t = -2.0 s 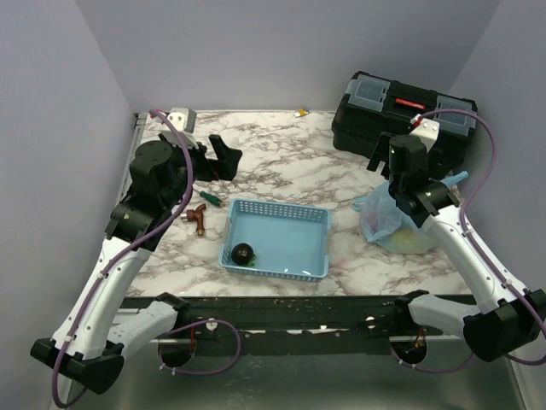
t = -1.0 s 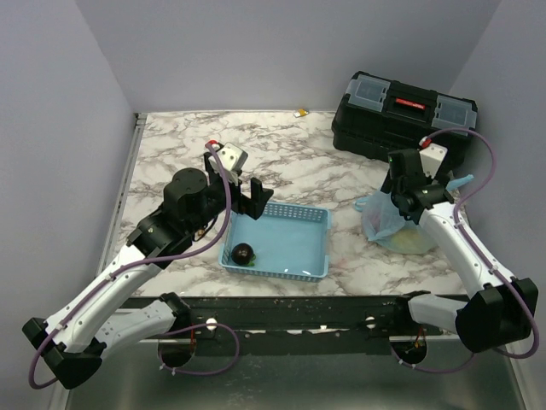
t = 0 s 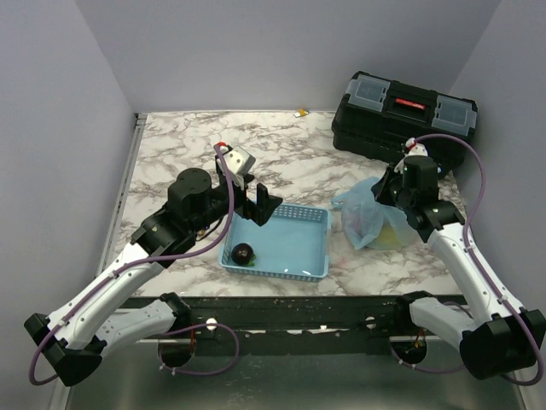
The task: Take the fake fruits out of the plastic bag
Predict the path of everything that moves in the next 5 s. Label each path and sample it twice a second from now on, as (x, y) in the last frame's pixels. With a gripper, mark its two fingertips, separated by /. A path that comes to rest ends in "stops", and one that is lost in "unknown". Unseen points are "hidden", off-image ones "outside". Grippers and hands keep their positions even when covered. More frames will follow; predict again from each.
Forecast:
light blue plastic bag with fake fruits: (378, 214) (364, 232) (367, 235) (368, 235) (368, 235) (368, 236) (368, 238) (367, 241) stops
robot's left gripper: (256, 178)/(283, 199) (262, 181)/(287, 202) (287, 199)/(309, 221) (331, 210)/(352, 233) (358, 205)/(379, 227) (357, 210)/(374, 227) (360, 231)/(360, 231) (359, 238)/(359, 238) (363, 242)/(363, 242) (358, 246)/(358, 246) (355, 248)/(355, 248)
robot's right gripper: (373, 188)/(373, 188) (355, 234)/(355, 234) (358, 243)/(360, 244) (373, 230)/(377, 234) (396, 223)/(400, 228) (403, 214)/(408, 219) (384, 214)/(393, 221) (373, 228)/(386, 239) (380, 234)/(384, 239) (388, 235)/(388, 235) (398, 233)/(398, 233)

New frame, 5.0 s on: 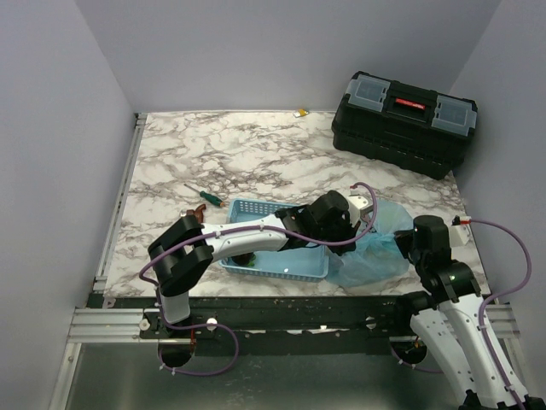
light blue plastic bag with fake fruits: (370, 243) (372, 242) (373, 242) (373, 242) (373, 243) (372, 243) (370, 243) (370, 243) (371, 244) (375, 247) (379, 250)
robot's left gripper: (355, 248)/(355, 248) (353, 250)/(353, 250) (358, 235)/(364, 242) (371, 220)/(386, 235) (370, 233)/(371, 234) (368, 233)/(368, 233) (368, 232)/(368, 232) (369, 231)/(369, 232) (368, 232)/(368, 232) (361, 232)/(362, 232) (359, 228)/(363, 232)
robot's right gripper: (399, 232)/(399, 232) (408, 230)/(408, 230) (409, 229)/(409, 229) (410, 229)/(410, 229) (410, 229)/(410, 229) (395, 212)/(405, 223) (385, 220)/(392, 230) (384, 223)/(389, 233) (386, 228)/(387, 229) (416, 215)/(416, 215) (427, 214)/(427, 214)

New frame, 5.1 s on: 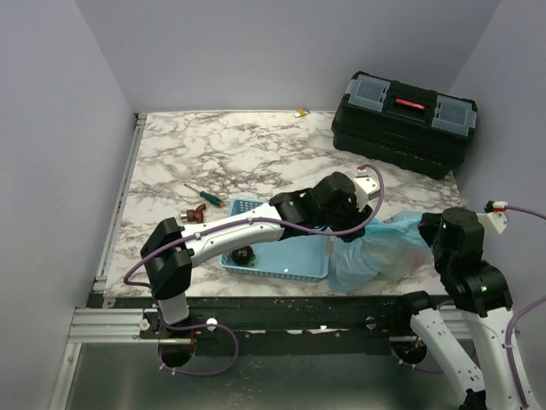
light blue plastic bag with fake fruits: (380, 250) (380, 250) (379, 251) (379, 252) (378, 254) (376, 253) (377, 252) (380, 251) (385, 251) (384, 239) (383, 222)
robot's left gripper: (358, 225)/(365, 233) (373, 206)/(387, 221) (372, 216)/(381, 225) (373, 225)/(374, 225) (373, 224)/(373, 224) (373, 224)/(373, 224) (372, 226)/(372, 226) (370, 227)/(370, 227) (364, 230)/(364, 230) (361, 224)/(361, 224) (372, 201)/(372, 201)
robot's right gripper: (428, 214)/(428, 214) (424, 215)/(424, 215) (424, 215)/(424, 215) (412, 204)/(422, 214) (390, 213)/(401, 222) (386, 226)/(396, 236) (389, 230)/(393, 237) (400, 226)/(401, 227) (425, 209)/(425, 209) (427, 190)/(427, 190) (428, 165)/(428, 165)

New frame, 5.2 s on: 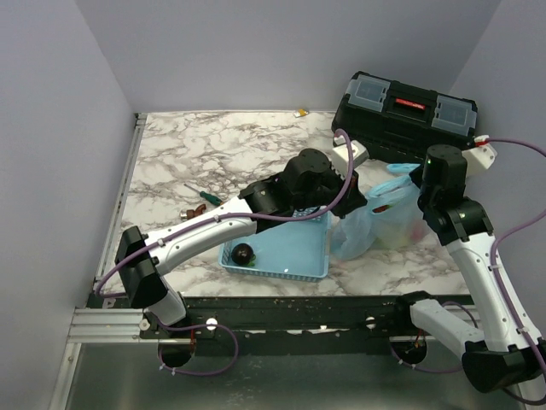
light blue plastic bag with fake fruits: (382, 215) (384, 222) (386, 225) (385, 226) (382, 222) (378, 205) (378, 192) (377, 195) stops
robot's left gripper: (367, 202)/(367, 202) (349, 198)/(368, 221) (380, 206)/(393, 245) (397, 216)/(403, 245) (376, 199)/(377, 199) (365, 180)/(365, 180) (365, 212)/(365, 212) (360, 213)/(361, 213) (348, 194)/(369, 206) (368, 192)/(388, 223) (374, 182)/(398, 210)
robot's right gripper: (426, 164)/(426, 164) (410, 179)/(410, 179) (409, 182)/(409, 182) (410, 185)/(410, 185) (410, 180)/(410, 180) (404, 126)/(404, 126) (410, 171)/(413, 174) (401, 164)/(423, 177) (374, 192)/(390, 199) (366, 188)/(376, 197) (399, 161)/(419, 179)

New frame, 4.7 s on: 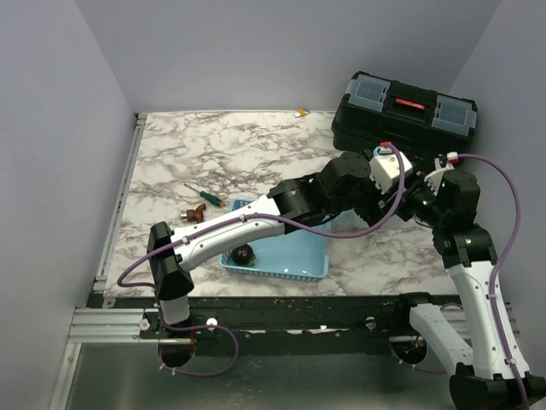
light blue plastic bag with fake fruits: (372, 195) (374, 195) (372, 193) (361, 188) (358, 192) (356, 198) (353, 187) (350, 190) (352, 193) stops
robot's left gripper: (375, 183)/(394, 210) (376, 184)/(398, 212) (388, 193)/(399, 212) (364, 170)/(364, 170) (334, 187)/(334, 187) (346, 179)/(347, 179) (351, 122)/(351, 122) (332, 149)/(332, 150) (296, 188)/(315, 200) (311, 188)/(335, 210) (315, 163)/(341, 184)
robot's right gripper: (367, 184)/(379, 197) (410, 157)/(432, 177) (418, 176)/(437, 190) (372, 187)/(381, 190) (370, 225)/(375, 230) (362, 208)/(371, 217) (375, 183)/(380, 191) (368, 188)/(379, 202) (349, 210)/(360, 216) (354, 206)/(367, 212) (353, 178)/(370, 186)

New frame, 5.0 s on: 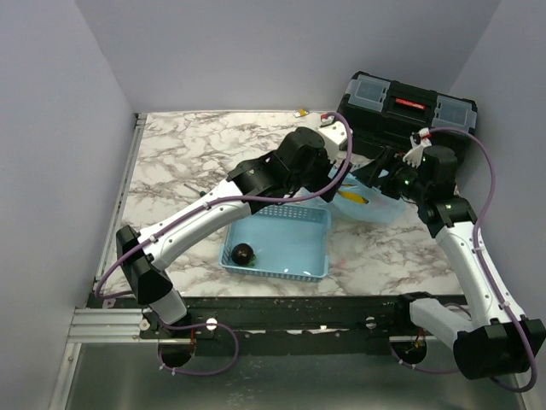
light blue plastic bag with fake fruits: (355, 193) (355, 193) (355, 193) (352, 188) (351, 170) (347, 146) (348, 182) stops
robot's left gripper: (316, 164)/(340, 183) (325, 184)/(326, 185) (327, 189)/(327, 189) (322, 166)/(322, 166) (320, 110)/(320, 111) (310, 122)/(310, 122) (295, 169)/(296, 169) (287, 170)/(306, 173) (313, 179)/(327, 213) (313, 172)/(315, 182) (314, 184)/(314, 184)
robot's right gripper: (352, 173)/(369, 181) (344, 169)/(357, 189) (346, 174)/(354, 195) (355, 165)/(355, 166) (370, 110)/(370, 110) (382, 120)/(382, 120) (378, 185)/(395, 196) (366, 148)/(388, 154) (332, 141)/(354, 145) (329, 162)/(350, 168) (341, 212)/(361, 218)

